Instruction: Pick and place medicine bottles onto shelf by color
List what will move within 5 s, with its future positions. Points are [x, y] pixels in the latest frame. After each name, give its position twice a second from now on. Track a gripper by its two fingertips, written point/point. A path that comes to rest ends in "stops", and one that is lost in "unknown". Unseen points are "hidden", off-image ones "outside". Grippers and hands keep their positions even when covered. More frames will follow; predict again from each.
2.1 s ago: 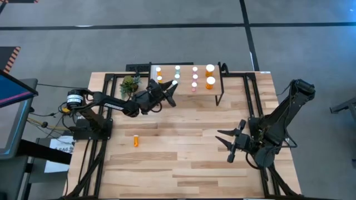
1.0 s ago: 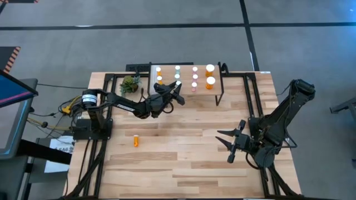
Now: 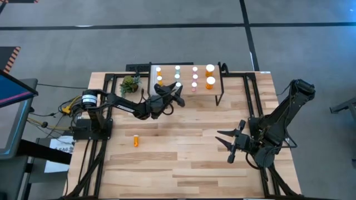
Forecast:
robot's left gripper: [178, 83]/[183, 86] [176, 83]/[183, 87] [172, 82]/[180, 87] [162, 113]/[167, 122] [137, 131]/[142, 137] [133, 134]/[138, 138] [132, 135]/[138, 138] [134, 136]/[140, 139] [134, 137]/[139, 139] [141, 137]/[144, 139] [140, 140]/[143, 142]
robot's right gripper: [216, 137]/[218, 132] [216, 138]/[218, 132] [215, 138]/[218, 132] [215, 136]/[217, 130] [211, 129]/[213, 124] stops

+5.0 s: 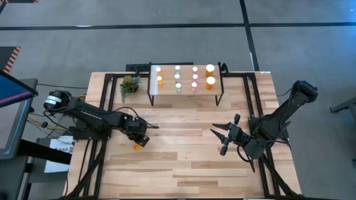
small orange medicine bottle: [138, 146] [137, 146] [137, 145] [144, 139] [155, 103] [158, 91] [159, 87] stops
robot's left gripper: [140, 140]/[143, 142] [139, 139]/[143, 143] [139, 140]/[142, 142] [146, 137]/[148, 139] [155, 95]/[157, 97] [161, 87]/[164, 88] [158, 83]/[161, 84] [158, 83]/[161, 84] [158, 84]/[164, 86] [158, 82]/[165, 85] [146, 79]/[154, 83]

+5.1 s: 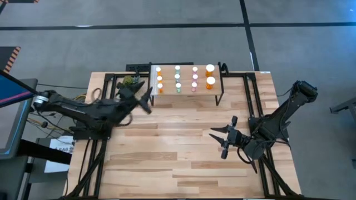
robot's left gripper: [146, 81]/[153, 85] [139, 99]/[140, 101] [131, 101]/[131, 101] [127, 106]/[127, 106] [132, 122]/[132, 122] [136, 131]/[136, 131] [131, 143]/[131, 143] [133, 140]/[133, 140] stops
robot's right gripper: [209, 134]/[211, 128] [218, 132]/[217, 128] [224, 121]/[224, 120] [228, 114]/[228, 114] [226, 116]/[226, 116] [222, 117]/[222, 117] stops

